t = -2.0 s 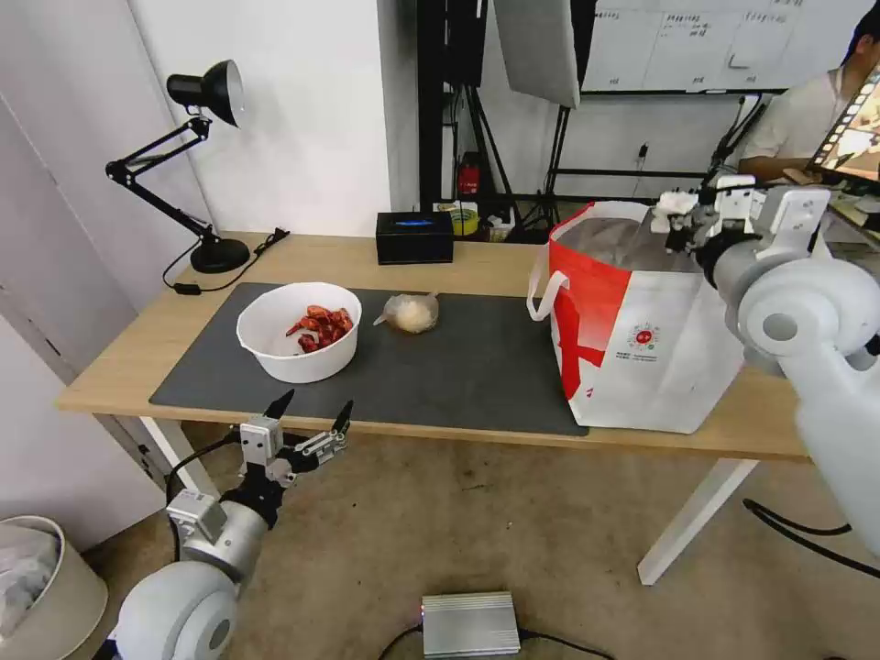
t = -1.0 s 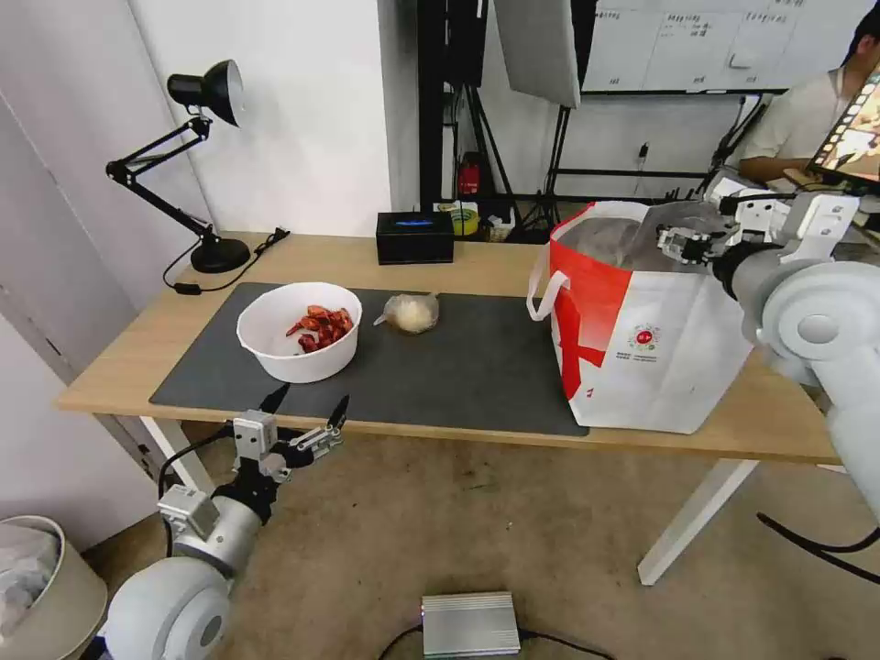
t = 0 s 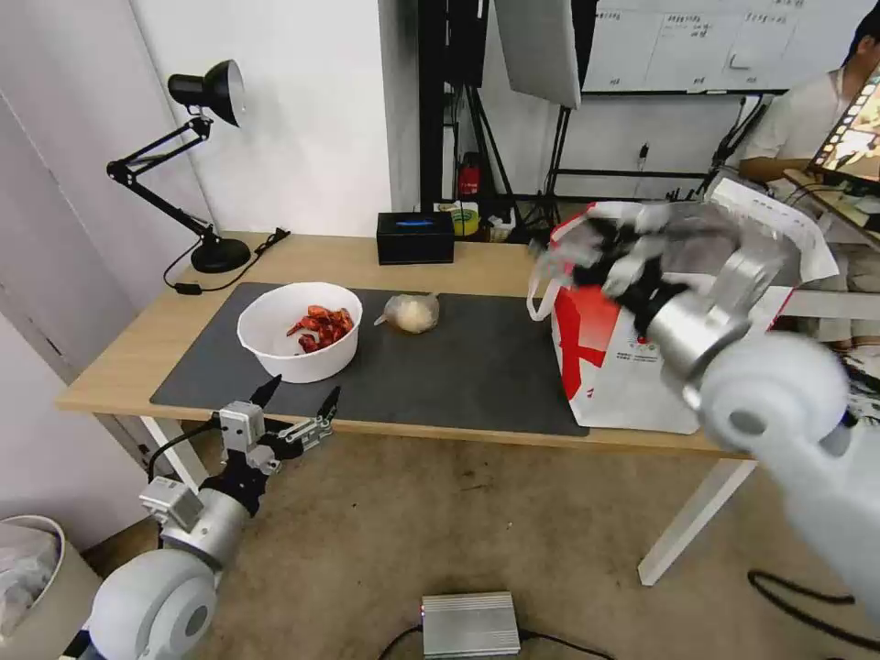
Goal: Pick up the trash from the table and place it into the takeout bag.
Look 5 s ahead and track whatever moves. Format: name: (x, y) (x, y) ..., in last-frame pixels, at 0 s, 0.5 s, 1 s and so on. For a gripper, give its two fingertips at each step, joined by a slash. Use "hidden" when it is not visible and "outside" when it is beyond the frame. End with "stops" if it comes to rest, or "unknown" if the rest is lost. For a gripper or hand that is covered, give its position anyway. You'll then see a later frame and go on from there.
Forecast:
robot's left gripper: (278, 379)/(339, 390) (280, 386)/(340, 397) (276, 388)/(337, 400) (276, 391)/(336, 407) (277, 394)/(336, 409) (276, 393)/(335, 408) (277, 394)/(336, 409) (276, 401)/(336, 416) (278, 402)/(337, 417) stops
robot's right gripper: (588, 210)/(525, 224) (541, 317)/(486, 334) (544, 350)/(488, 365) (546, 386)/(489, 397) (548, 383)/(492, 393) (540, 378)/(484, 389) (496, 331)/(444, 345) (458, 290)/(409, 303) (450, 289)/(406, 300) (437, 288)/(395, 299) (436, 293)/(394, 305)

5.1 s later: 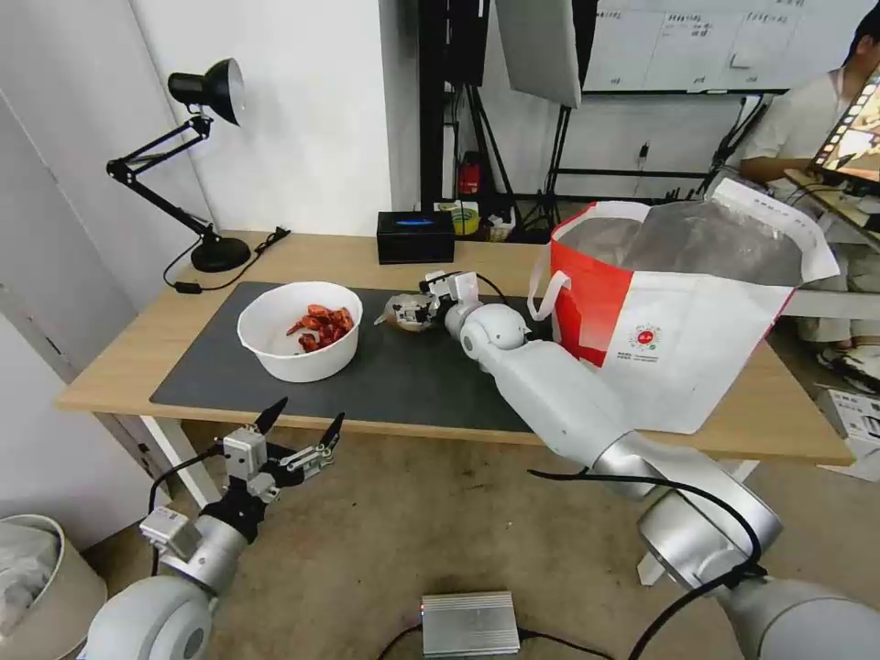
clear plastic bag with bun: (410, 312) (408, 312) (407, 312) (405, 312) (403, 311) (401, 309) (404, 306) (420, 268) (439, 228) (474, 187) (544, 182)
robot's right gripper: (437, 295)/(396, 307) (432, 304)/(393, 316) (428, 300)/(389, 313) (429, 305)/(390, 318) (424, 307)/(390, 318) (414, 308)/(399, 313) (411, 310)/(408, 311) (425, 270)/(423, 271) (448, 232)/(445, 233) (481, 193)/(478, 193) (555, 184)/(552, 184)

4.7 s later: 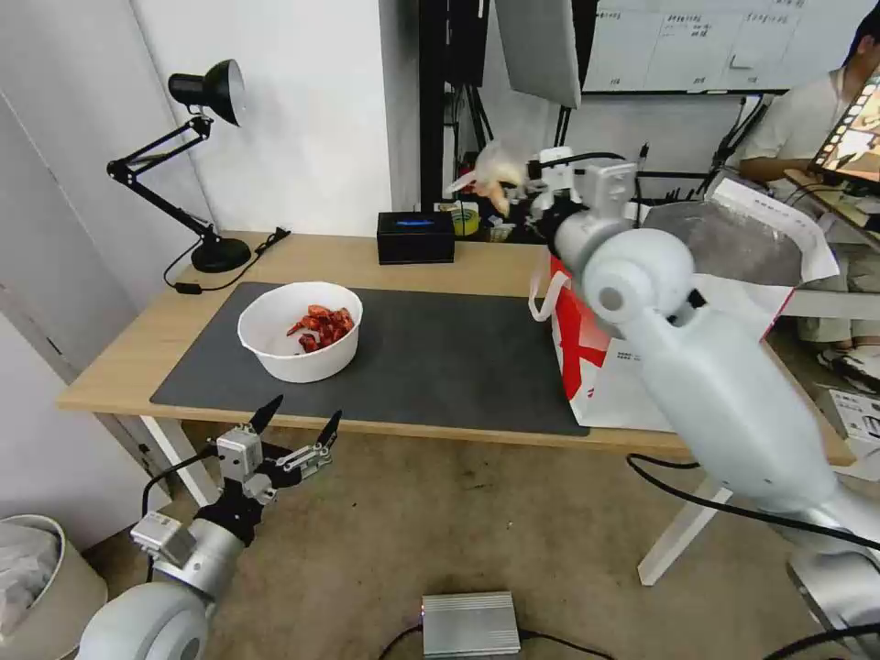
clear plastic bag with bun: (498, 173) (575, 188) (624, 217) (643, 235) (637, 246) hidden hidden hidden hidden hidden hidden
robot's right gripper: (508, 182)/(505, 182) (584, 191)/(580, 192) (633, 222)/(629, 222) (647, 243)/(644, 242) (645, 254)/(633, 252) (668, 251)/(619, 241) (676, 249)/(611, 236) (616, 182)/(554, 183) (560, 262)/(503, 284) (561, 367)/(503, 388) (563, 398)/(505, 417)

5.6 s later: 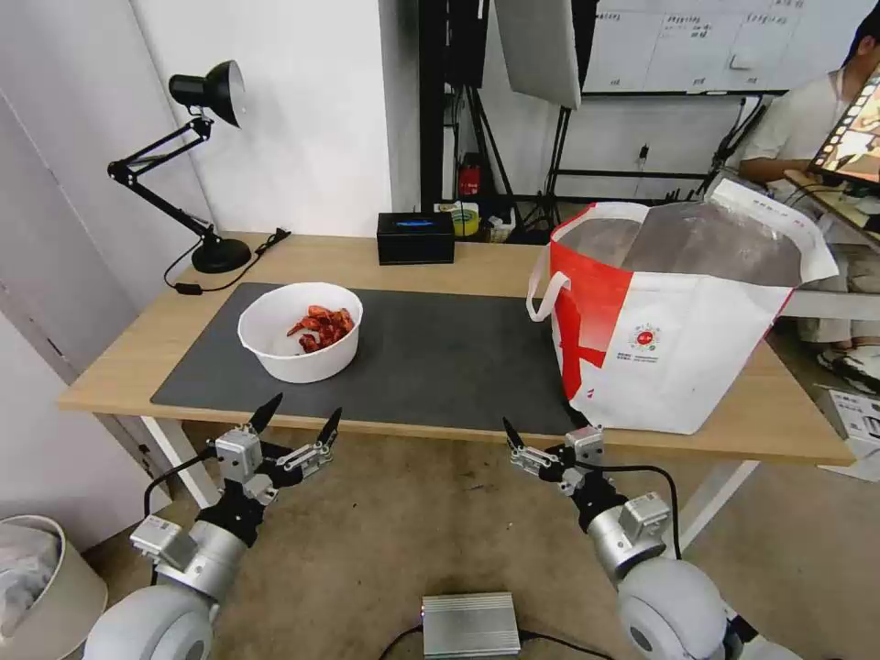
robot's left gripper: (279, 398)/(340, 412) (251, 362)/(312, 371) (210, 291)/(265, 289) (200, 278)/(253, 269) (182, 290)/(233, 278) (178, 296)/(230, 284) (187, 310)/(235, 296) (220, 319)/(265, 308) (225, 330)/(272, 321) (235, 336)/(280, 327) (252, 337)/(280, 332)

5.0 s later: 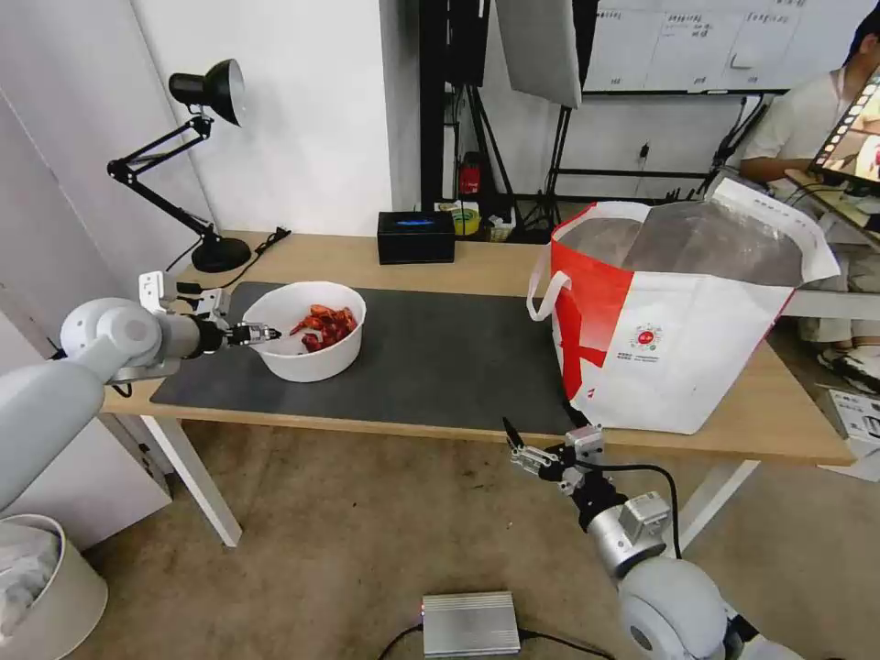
white bowl of crayfish shells: (305, 331) (305, 351) (304, 351) (319, 331) (349, 313) (403, 285) (441, 256) (492, 209) (553, 178) (606, 157) (643, 160)
robot's left gripper: (252, 337)/(280, 332) (261, 339)/(263, 338) (259, 326)/(259, 326) (271, 305)/(271, 305) (309, 281)/(309, 281) (347, 256)/(347, 256) (388, 226)/(388, 226) (433, 173)/(433, 173) (514, 147)/(514, 147) (535, 124)/(536, 124) (568, 134)/(568, 134)

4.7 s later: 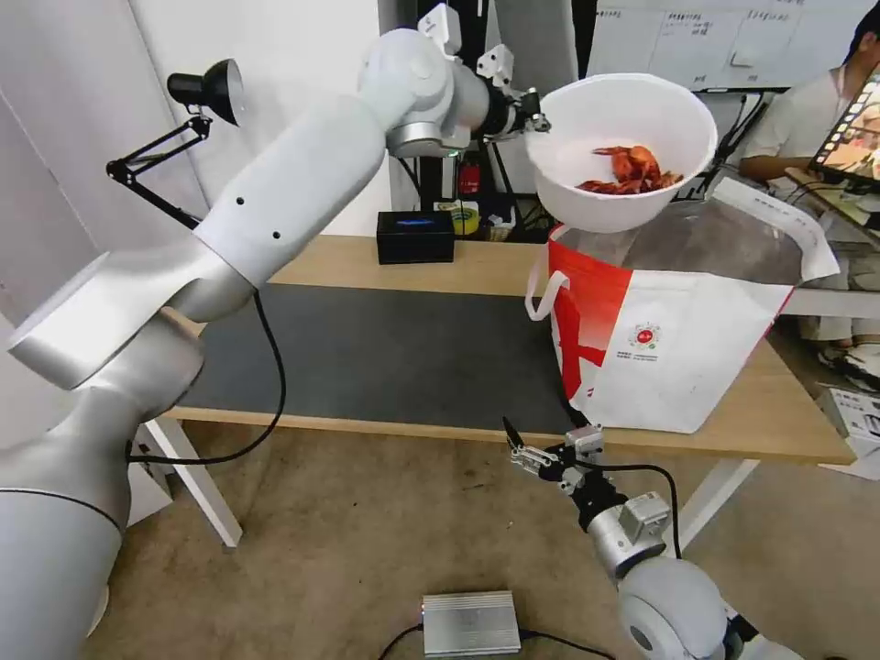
white bowl of crayfish shells: (620, 151) (659, 165) (678, 208) (651, 212) (647, 216) (637, 242) (618, 277) (613, 285) stops
robot's left gripper: (553, 124)/(554, 124) (582, 150)/(583, 150) (602, 182)/(602, 181) (576, 182)/(577, 182) (580, 191)/(580, 191) (573, 190)/(589, 188) (562, 188)/(615, 182) (500, 190)/(563, 183) (423, 229)/(479, 217) (375, 263)/(427, 256) (313, 291)/(365, 296)

